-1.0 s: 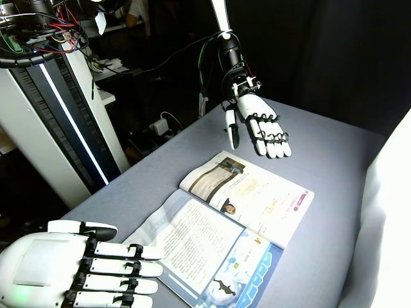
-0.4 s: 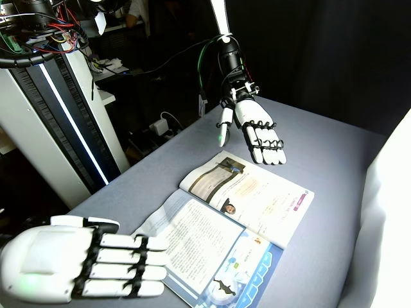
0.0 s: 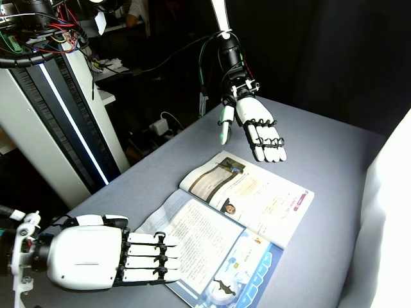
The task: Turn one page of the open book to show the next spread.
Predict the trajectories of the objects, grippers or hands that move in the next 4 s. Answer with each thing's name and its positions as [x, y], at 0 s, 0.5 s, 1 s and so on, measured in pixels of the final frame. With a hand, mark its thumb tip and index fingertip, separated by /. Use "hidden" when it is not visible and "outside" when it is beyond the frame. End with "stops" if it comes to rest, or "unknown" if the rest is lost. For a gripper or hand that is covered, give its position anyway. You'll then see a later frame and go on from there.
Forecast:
printed book page: [205, 252] [205, 252] [218, 235] [234, 214] [243, 201] [245, 195] [242, 197] [240, 200] [240, 200]
left white robot hand: [127, 221]/[178, 241] [130, 226]/[179, 247] [147, 212]/[195, 229] [168, 194]/[214, 205] [176, 164]/[224, 163] [165, 130]/[214, 111] [152, 143]/[206, 130] [143, 175]/[196, 178] [123, 196]/[167, 206]
right white robot hand: [223, 144]/[261, 160] [223, 144]/[260, 160] [224, 146]/[258, 163] [225, 148]/[255, 165] [226, 149]/[256, 166] [226, 148]/[257, 164] [234, 139]/[267, 149] [237, 128]/[276, 130] [233, 127]/[277, 125]

